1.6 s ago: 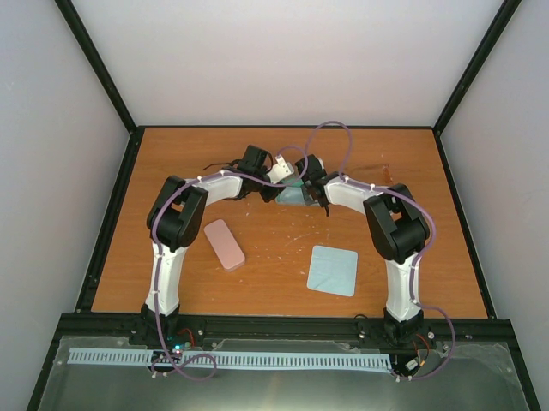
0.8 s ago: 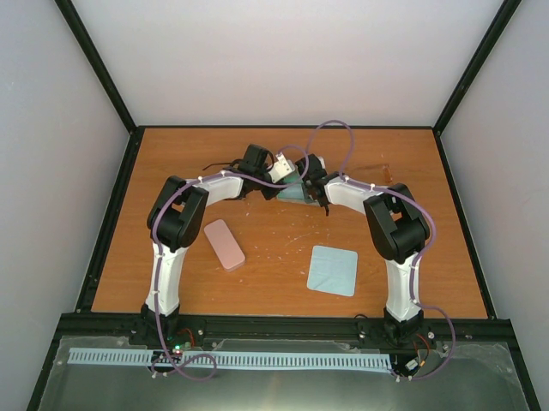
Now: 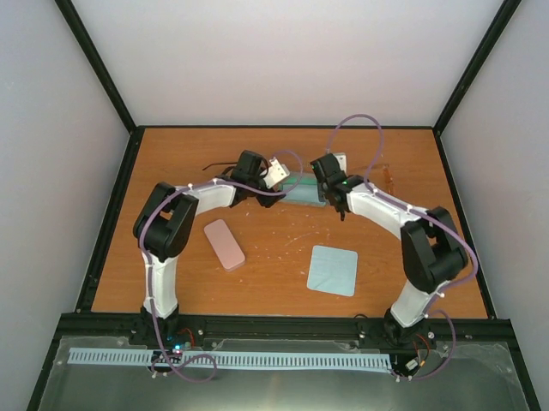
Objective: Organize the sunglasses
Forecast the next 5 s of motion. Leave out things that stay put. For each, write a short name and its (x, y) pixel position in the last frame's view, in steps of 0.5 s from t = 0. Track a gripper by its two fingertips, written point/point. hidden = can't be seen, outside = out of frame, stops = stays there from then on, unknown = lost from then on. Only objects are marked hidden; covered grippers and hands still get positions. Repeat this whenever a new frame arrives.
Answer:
translucent pink sunglasses: (377, 183) (377, 183) (377, 183) (377, 183) (377, 180) (361, 188) (345, 196) (325, 191) (316, 187) (316, 179) (315, 159)
robot's left gripper: (275, 181)/(285, 196) (266, 181)/(278, 198) (259, 180)/(271, 195) (256, 180)/(269, 195) (257, 178)/(270, 192) (272, 144)/(285, 158) (288, 122)/(299, 136) (324, 144)/(333, 160) (326, 150)/(334, 165) (285, 118)/(299, 132) (290, 146)/(294, 154)
robot's right gripper: (329, 185)/(350, 184) (409, 172)/(428, 175) (389, 181)/(404, 181) (389, 183)/(398, 183) (389, 182)/(390, 182) (393, 166)/(394, 166) (357, 195)/(358, 196) (331, 186)/(331, 186) (321, 177)/(321, 177) (326, 181)/(327, 181) (325, 151)/(326, 151)

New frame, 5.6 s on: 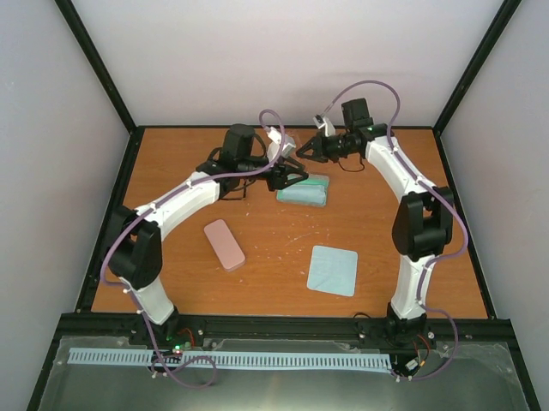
translucent pink sunglasses: (293, 153) (307, 181) (321, 183) (328, 190) (333, 192) (330, 192) (314, 191) stops
robot's left gripper: (305, 169)/(308, 177) (299, 151)/(303, 160) (286, 131)/(288, 135) (281, 157)/(284, 161) (295, 172)/(298, 176) (291, 191)/(293, 194) stops
robot's right gripper: (297, 154)/(298, 155) (301, 169)/(302, 169) (321, 180)/(322, 181) (330, 189)/(331, 190) (336, 191)/(337, 192) (335, 194)/(336, 194) (316, 189)/(316, 190) (309, 191)/(309, 192) (309, 193)/(314, 196) (310, 188)/(321, 193) (324, 189)/(327, 190)

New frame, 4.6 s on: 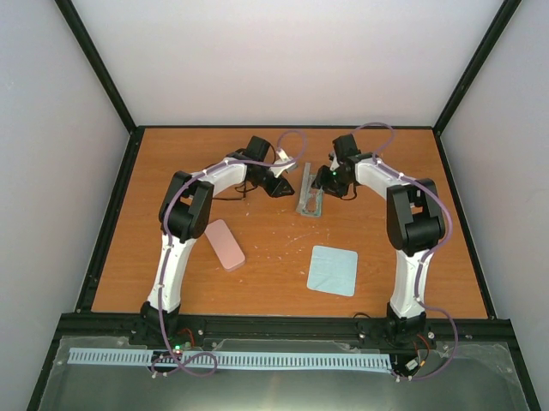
grey glasses case with green lining: (310, 192) (310, 192) (311, 192) (311, 192) (311, 192) (310, 193) (310, 193) (310, 193) (316, 194) (334, 195) (359, 192)
robot's left gripper: (290, 190)/(293, 193) (290, 190)/(293, 193) (295, 183)/(298, 187) (302, 178)/(305, 181) (305, 182)/(309, 186) (310, 186)/(314, 191) (255, 131)/(268, 138) (188, 144)/(203, 146) (191, 170)/(205, 176) (192, 195)/(203, 208) (186, 223)/(193, 238)
robot's right gripper: (312, 187)/(324, 192) (329, 193)/(330, 193) (328, 198)/(328, 198) (323, 197)/(324, 197) (323, 196)/(323, 197) (320, 198)/(322, 199) (309, 175)/(309, 175) (273, 196)/(273, 196) (293, 199)/(293, 199) (316, 194)/(316, 194) (348, 188)/(349, 188)

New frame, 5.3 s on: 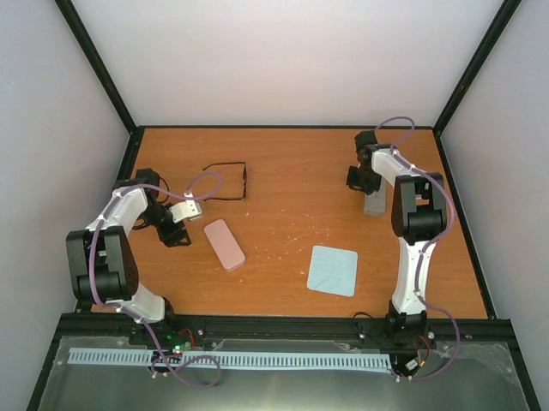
pink glasses case: (225, 245) (225, 245) (229, 246) (252, 246) (275, 242) (289, 241) (290, 241) (290, 241) (290, 239) (289, 234) (290, 218)
robot's left gripper: (183, 228)/(189, 244) (195, 237)/(200, 253) (212, 233)/(216, 248) (235, 233)/(239, 248) (259, 230)/(262, 243) (272, 222)/(277, 237) (224, 188)/(237, 199) (220, 178)/(234, 188) (220, 178)/(234, 188) (223, 178)/(236, 189) (248, 188)/(259, 203)
robot's right gripper: (355, 189)/(361, 190) (296, 192)/(312, 189) (289, 205)/(305, 201) (281, 221)/(298, 216) (279, 234)/(297, 228) (281, 237)/(302, 232) (281, 231)/(306, 229) (279, 232)/(304, 233) (278, 235)/(302, 234) (279, 234)/(302, 234) (283, 197)/(302, 200)

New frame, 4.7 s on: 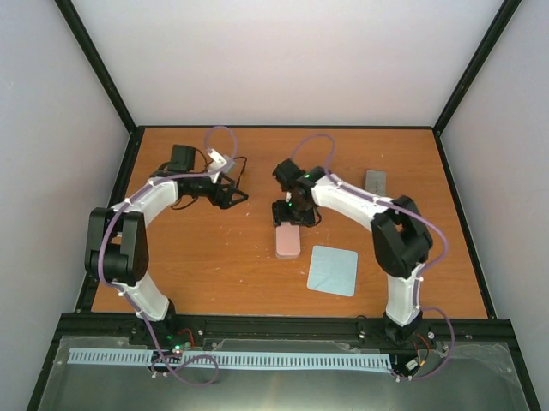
pink glasses case: (288, 232) (292, 207) (285, 203) (284, 202) (285, 204) (296, 210) (295, 218) (301, 219) stops
robot's left gripper: (236, 184)/(247, 197) (251, 180)/(261, 194) (264, 179)/(273, 193) (269, 187)/(277, 199) (268, 189)/(278, 202) (265, 185)/(276, 200) (270, 187)/(281, 204) (280, 187)/(291, 205) (291, 196)/(299, 213) (294, 203)/(296, 208) (295, 204)/(295, 204)
robot's right gripper: (276, 224)/(298, 224) (284, 198)/(301, 201) (278, 193)/(294, 197) (277, 192)/(292, 196) (278, 196)/(291, 200) (294, 196)/(304, 204) (295, 205)/(303, 213) (302, 206)/(310, 215) stops

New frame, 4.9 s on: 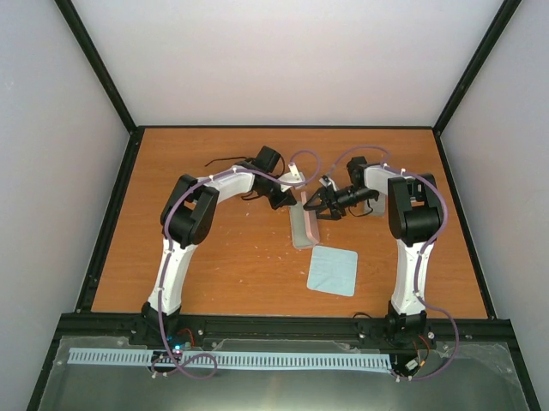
pink glasses case: (305, 221) (305, 222) (305, 225) (311, 211) (317, 192) (316, 190) (313, 186) (310, 182) (309, 181) stops
robot's left gripper: (295, 204)/(295, 204) (294, 204)/(294, 204) (287, 210)/(287, 210) (288, 197)/(289, 197) (291, 185)/(291, 185) (288, 184)/(292, 186) (286, 190)/(290, 192) (283, 190)/(289, 193) (277, 188)/(293, 198) (273, 181)/(289, 191) (289, 178)/(300, 188)
robot's right gripper: (305, 208)/(313, 217) (305, 207)/(314, 216) (312, 203)/(327, 213) (333, 187)/(354, 192) (344, 209)/(346, 210) (332, 223)/(332, 223) (332, 209)/(333, 209) (332, 196)/(334, 196) (330, 196)/(335, 196) (341, 198)/(354, 199) (353, 246)/(365, 247)

